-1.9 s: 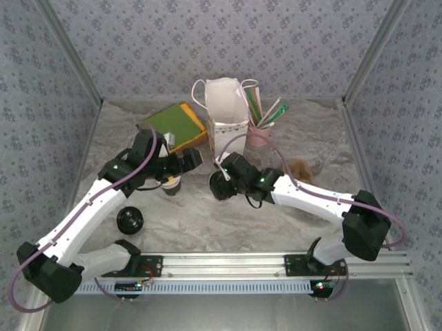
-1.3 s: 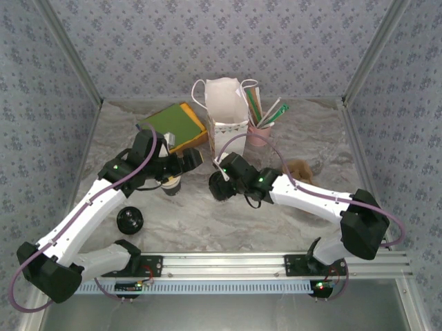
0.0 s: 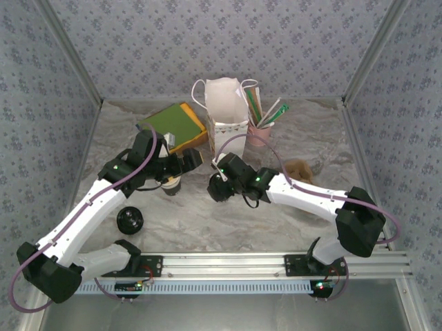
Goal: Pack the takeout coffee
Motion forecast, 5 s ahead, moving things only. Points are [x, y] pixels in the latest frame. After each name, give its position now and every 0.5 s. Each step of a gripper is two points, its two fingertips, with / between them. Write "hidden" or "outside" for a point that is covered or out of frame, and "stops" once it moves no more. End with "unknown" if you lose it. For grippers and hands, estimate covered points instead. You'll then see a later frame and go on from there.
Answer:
robot's left gripper: [180, 171]/[200, 161] [180, 171]/[200, 161] [195, 182]/[213, 178] [199, 184]/[212, 182] [201, 180]/[210, 179] [203, 183]/[211, 182] [204, 184]/[211, 182] [202, 184]/[211, 183] [204, 185]/[214, 184] [204, 189]/[214, 188] [205, 189]/[214, 188]
robot's right gripper: [213, 189]/[230, 177] [211, 186]/[230, 174] [226, 172]/[238, 169] [225, 178]/[236, 177] [225, 181]/[235, 181] [226, 182]/[234, 182] [226, 183]/[233, 182] [224, 183]/[234, 182] [222, 185]/[233, 184] stops

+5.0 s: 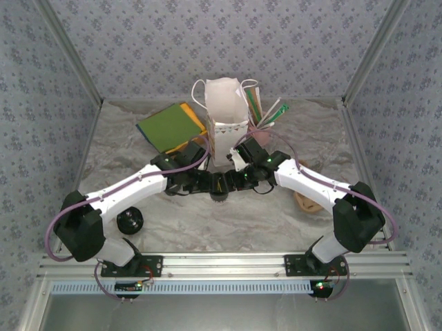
robot's left gripper: [205, 189]/[214, 188] [203, 188]/[214, 186] [201, 177]/[210, 175] [204, 177]/[212, 176] [205, 177]/[211, 177] [204, 178]/[211, 177] [201, 174]/[214, 172] [189, 158]/[213, 154] [174, 142]/[198, 138] [176, 135]/[200, 131] [181, 132]/[205, 130]
robot's right gripper: [222, 188]/[232, 187] [222, 186]/[233, 184] [221, 178]/[230, 177] [222, 179]/[230, 179] [222, 180]/[229, 179] [222, 180]/[229, 179] [221, 178]/[233, 177] [226, 160]/[250, 159] [243, 146]/[268, 150] [260, 138]/[285, 146] [271, 138]/[294, 148]

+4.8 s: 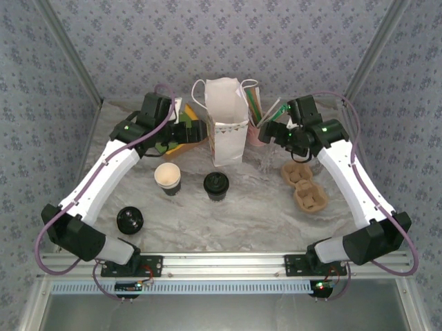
brown cardboard cup carrier: [305, 187] [305, 187] [304, 186] [301, 184] [289, 181] [286, 179] stops
robot's left gripper: [180, 134]/[204, 131] [188, 134]/[211, 133] [195, 140]/[218, 140] [198, 143]/[221, 144] [202, 146]/[224, 147] [229, 159]/[247, 161] [257, 171]/[265, 173] [261, 179]/[267, 181] [261, 184]/[268, 186] [264, 185]/[270, 186] [265, 186]/[270, 188]
robot's right gripper: [264, 137]/[289, 146] [297, 160]/[317, 175] [311, 180]/[328, 198] [309, 179]/[325, 196] [284, 183]/[301, 197] [280, 183]/[297, 195] [292, 189]/[300, 196] [290, 193]/[294, 197] stops

